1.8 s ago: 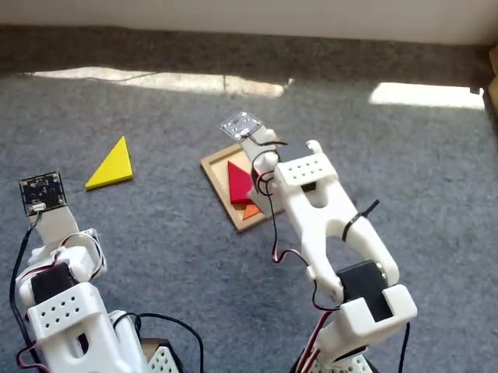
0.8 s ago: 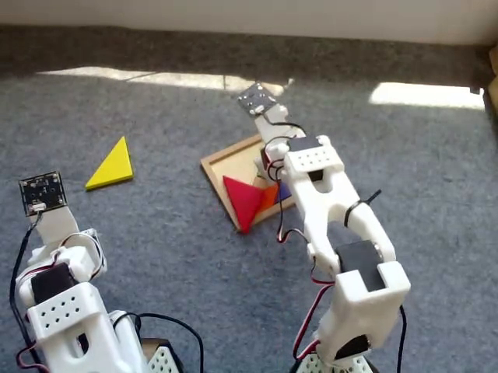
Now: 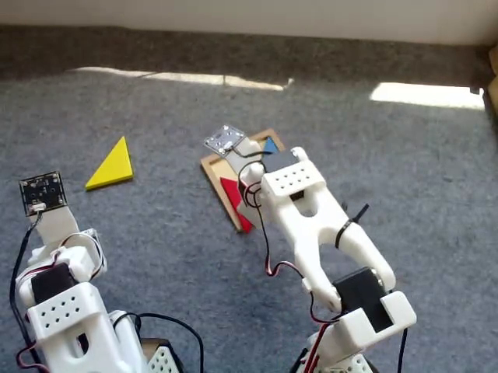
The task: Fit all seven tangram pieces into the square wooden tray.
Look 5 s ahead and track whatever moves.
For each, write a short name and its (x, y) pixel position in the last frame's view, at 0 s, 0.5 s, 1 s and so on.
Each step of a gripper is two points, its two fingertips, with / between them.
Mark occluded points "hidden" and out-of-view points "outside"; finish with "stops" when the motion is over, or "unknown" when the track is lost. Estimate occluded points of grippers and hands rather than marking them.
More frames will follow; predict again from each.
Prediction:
red large triangle: (244, 200) (239, 197) (235, 194) (235, 194) (235, 194) (236, 194) (237, 190) (239, 185) (240, 185) (238, 185) (236, 186)
right gripper: (249, 207)/(257, 200) (243, 208)/(251, 201) (237, 206)/(244, 199) (222, 196)/(230, 190) (220, 192)/(228, 187) (228, 198)/(235, 192) (230, 198)/(237, 192) (232, 191)/(240, 185) (241, 186)/(249, 181) (246, 187)/(254, 182) (251, 188)/(258, 183)

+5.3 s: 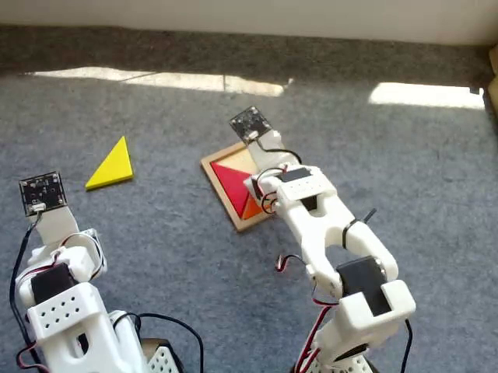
yellow large triangle: (114, 167) (114, 167) (114, 167) (114, 167) (114, 167) (114, 167) (113, 168) (113, 168) (121, 163) stops
left gripper: (68, 253)/(76, 251) (68, 253)/(76, 251) (59, 235)/(67, 234) (53, 202)/(67, 204) (74, 183)/(101, 193) (95, 165)/(135, 182) (100, 163)/(138, 181) (100, 165)/(134, 184) (105, 167)/(129, 183) (106, 161)/(136, 176) (108, 157)/(149, 170)
right gripper: (254, 189)/(261, 184) (250, 186)/(258, 181) (262, 196)/(270, 191) (282, 214)/(290, 210) (284, 218)/(292, 214) (286, 222)/(294, 218) stops

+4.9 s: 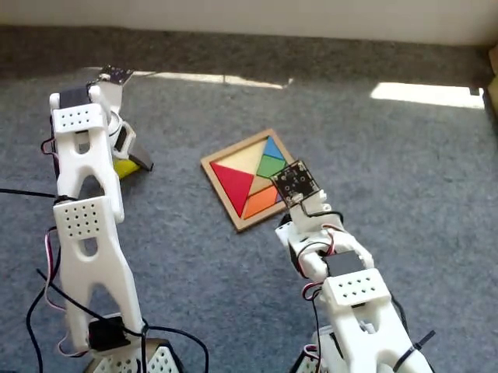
yellow large triangle: (122, 160) (127, 158) (140, 158) (145, 160) (149, 162) (149, 162) (148, 162) (143, 160) (138, 175) (146, 186) (148, 184)
left gripper: (107, 158)/(150, 170) (115, 156)/(148, 167) (134, 154)/(156, 165) (149, 155)/(167, 165) (155, 154)/(175, 166) (133, 149)/(168, 171) (136, 153)/(165, 173) (134, 151)/(160, 171) (136, 161)/(160, 175) (130, 168)/(167, 186) (126, 177)/(158, 196)

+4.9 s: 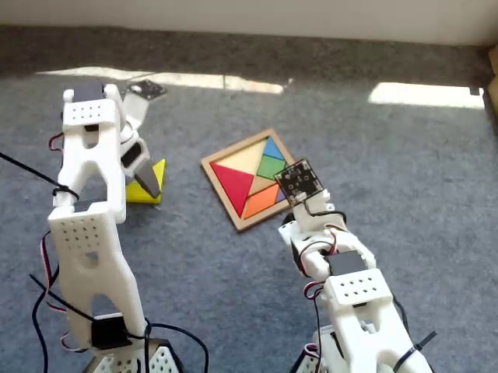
yellow large triangle: (146, 186) (158, 172) (170, 158) (211, 151) (241, 156) (246, 159) (245, 162) (243, 160) stops
left gripper: (123, 180)/(156, 198) (139, 169)/(164, 185) (154, 158)/(171, 173) (203, 149)/(220, 163) (236, 148)/(255, 167) (243, 150)/(262, 174) (244, 154)/(263, 181) (232, 167)/(242, 180) (218, 161)/(227, 168) stops
right gripper: (289, 222)/(296, 218) (290, 222)/(298, 217) (291, 221)/(299, 216) (310, 216)/(319, 212) (315, 214)/(324, 211) stops

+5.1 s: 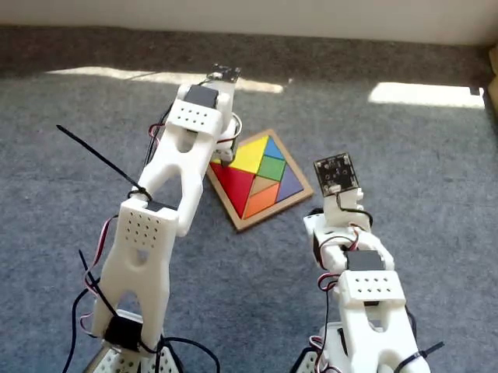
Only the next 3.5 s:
left gripper: (217, 160)/(226, 166) (191, 133)/(199, 137) (160, 145)/(169, 147) (139, 191)/(148, 192) (135, 232)/(144, 233) (137, 242)/(146, 244) (137, 258)/(146, 260) (137, 267)/(146, 269)
right gripper: (314, 214)/(323, 211) (314, 214)/(323, 211) (317, 211)/(325, 208) (317, 224)/(325, 221) (321, 230)/(329, 227) (321, 259)/(329, 256) (321, 266)/(328, 263) (321, 266)/(328, 263)

